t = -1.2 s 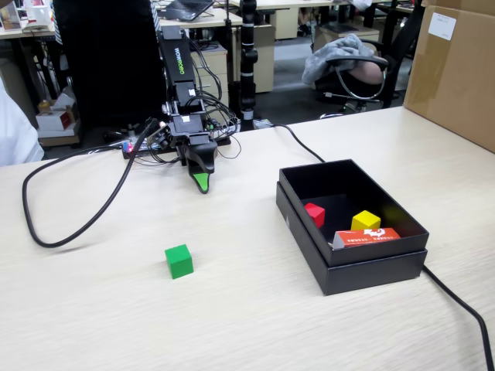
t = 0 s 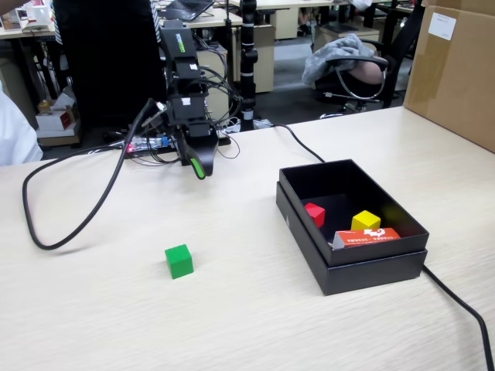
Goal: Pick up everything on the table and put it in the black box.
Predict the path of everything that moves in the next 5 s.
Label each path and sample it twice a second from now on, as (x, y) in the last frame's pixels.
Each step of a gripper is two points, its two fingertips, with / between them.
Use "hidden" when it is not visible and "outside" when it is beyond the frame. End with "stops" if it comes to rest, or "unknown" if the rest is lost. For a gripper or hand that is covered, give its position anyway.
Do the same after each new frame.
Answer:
green cube: (179, 261) (179, 261) (179, 261) (179, 261) (178, 258) (235, 169) (296, 142) (334, 192) (333, 206) stops
robot gripper: (202, 179)/(209, 175) (191, 186)/(194, 189) (171, 227)/(171, 239) (179, 257)/(180, 275) (176, 260)/(177, 274) (233, 175)/(245, 182) (291, 149)/(309, 151) (324, 192)/(349, 194) (289, 182)/(316, 180) (225, 150)/(234, 141) (210, 171)/(213, 168)

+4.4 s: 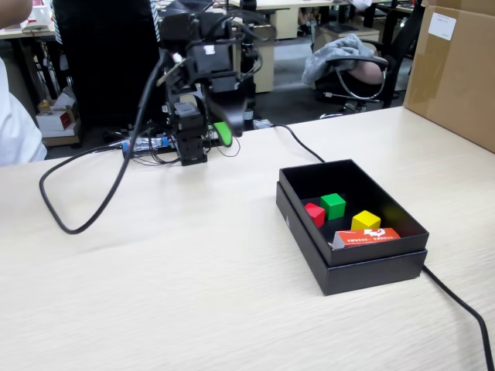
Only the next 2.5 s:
robot gripper: (228, 145)/(238, 136) (213, 167)/(218, 163) (200, 185)/(201, 186) (201, 193)/(202, 194) stops

